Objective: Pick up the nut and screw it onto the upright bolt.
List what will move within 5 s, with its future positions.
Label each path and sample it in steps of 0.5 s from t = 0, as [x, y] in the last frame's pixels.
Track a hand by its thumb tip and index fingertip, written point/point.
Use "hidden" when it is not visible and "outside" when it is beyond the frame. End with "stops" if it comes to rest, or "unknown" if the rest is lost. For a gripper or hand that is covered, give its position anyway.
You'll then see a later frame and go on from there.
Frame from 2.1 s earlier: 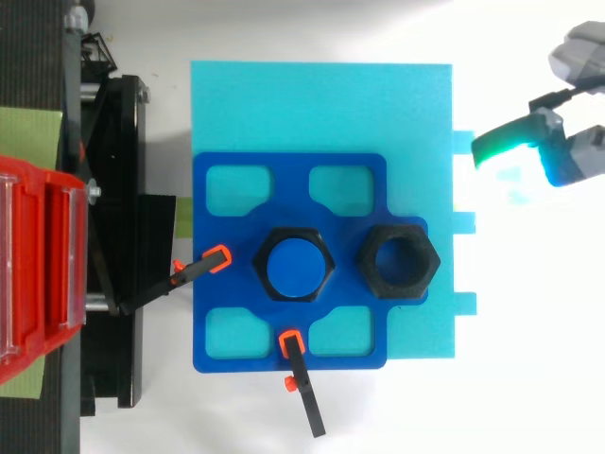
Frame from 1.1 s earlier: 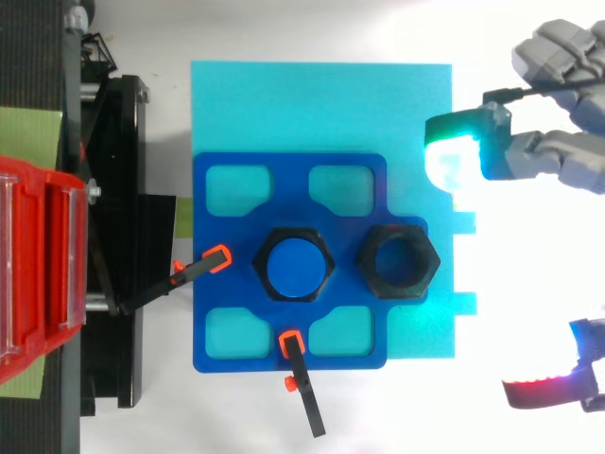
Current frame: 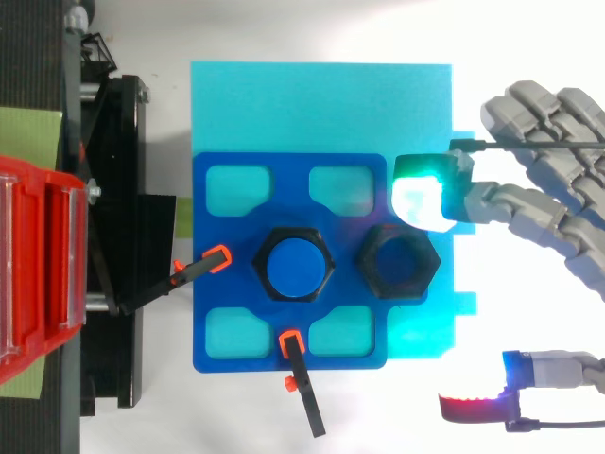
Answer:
five-fingered robot hand: [459, 370]/[410, 208] [454, 360]/[423, 196] [437, 376]/[407, 214] [423, 368]/[400, 216] [421, 360]/[398, 210] [418, 352]/[396, 204] [414, 349]/[392, 207] [413, 344]/[392, 204] [417, 335]/[398, 197] [413, 333]/[394, 194] [413, 327]/[394, 188]

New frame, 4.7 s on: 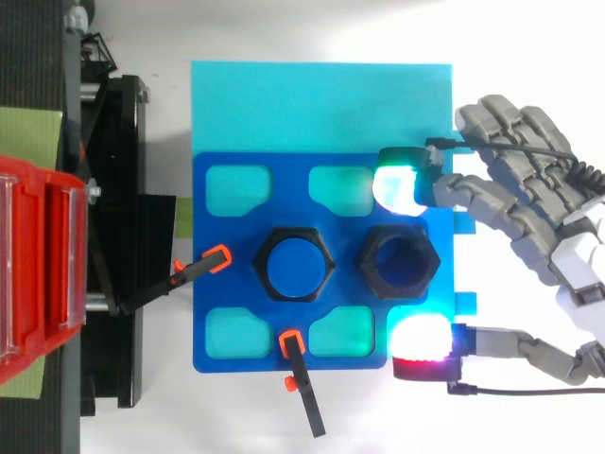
black hex nut: [398, 261] [398, 261] [398, 261] [398, 261] [398, 261] [396, 259] [396, 259] [398, 260] [400, 261] [398, 272] [396, 280]
five-fingered robot hand: [411, 334]/[391, 194] [415, 323]/[396, 184] [414, 321]/[395, 186] [413, 320]/[395, 190] [414, 320]/[396, 195] [415, 312]/[399, 197] [415, 312]/[403, 200] [414, 314]/[407, 205] [414, 315]/[412, 208] [413, 327]/[408, 218] [414, 335]/[406, 225]

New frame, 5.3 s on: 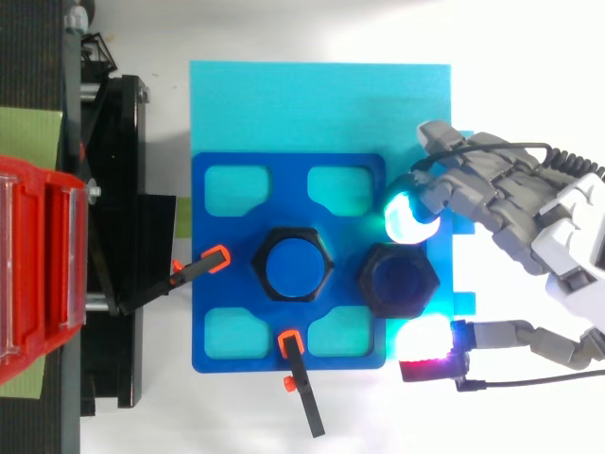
black hex nut: [398, 281] [416, 270] [430, 256] [421, 242] [386, 263] [341, 281] [299, 279] [291, 271] stops
five-fingered robot hand: [416, 335]/[406, 226] [441, 325]/[419, 211] [464, 316]/[429, 192] [471, 315]/[416, 162] [449, 341]/[379, 173] [397, 348]/[331, 199] [349, 339]/[287, 206] [338, 326]/[280, 201] stops

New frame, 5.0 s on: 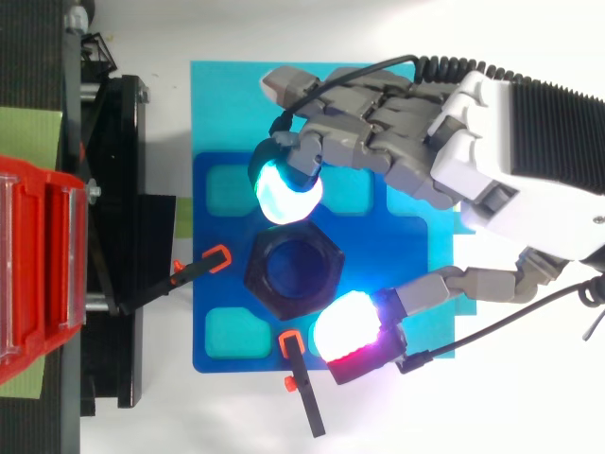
five-fingered robot hand: [339, 324]/[284, 201] [341, 323]/[285, 201] [341, 323]/[285, 201] [343, 325]/[287, 203] [342, 324]/[288, 206] [336, 322]/[286, 211] [334, 326]/[273, 212] [336, 339]/[241, 206] [329, 350]/[230, 218] [323, 367]/[225, 234] [323, 370]/[232, 244]

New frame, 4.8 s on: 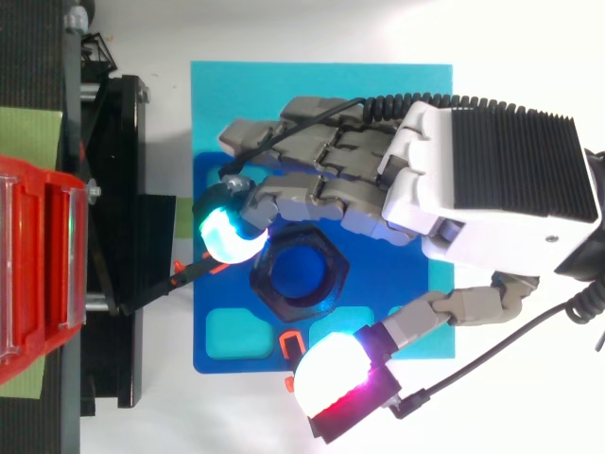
five-fingered robot hand: [323, 373]/[231, 243] [325, 359]/[239, 241] [331, 339]/[250, 234] [347, 304]/[284, 213] [368, 280]/[308, 188] [377, 289]/[268, 170] [381, 310]/[237, 196] [365, 327]/[222, 231] [367, 346]/[222, 250] [382, 372]/[241, 290] [386, 356]/[248, 289]

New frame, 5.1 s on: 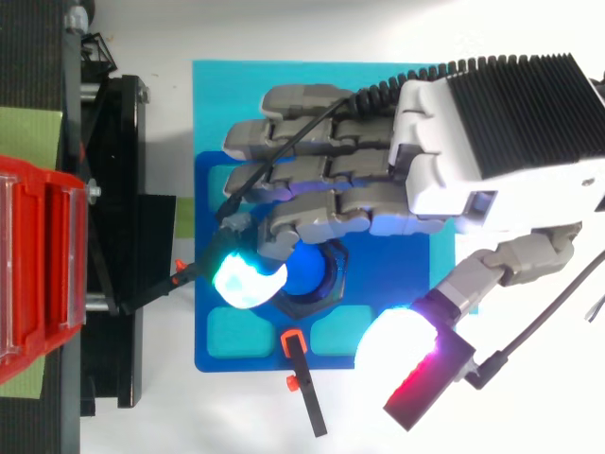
five-fingered robot hand: [386, 353]/[249, 288] [390, 328]/[254, 262] [398, 298]/[266, 230] [406, 274]/[308, 215] [413, 259]/[340, 206] [423, 259]/[330, 196] [416, 285]/[267, 195] [378, 317]/[229, 234] [363, 327]/[221, 253] [369, 319]/[229, 252] [381, 291]/[259, 226]

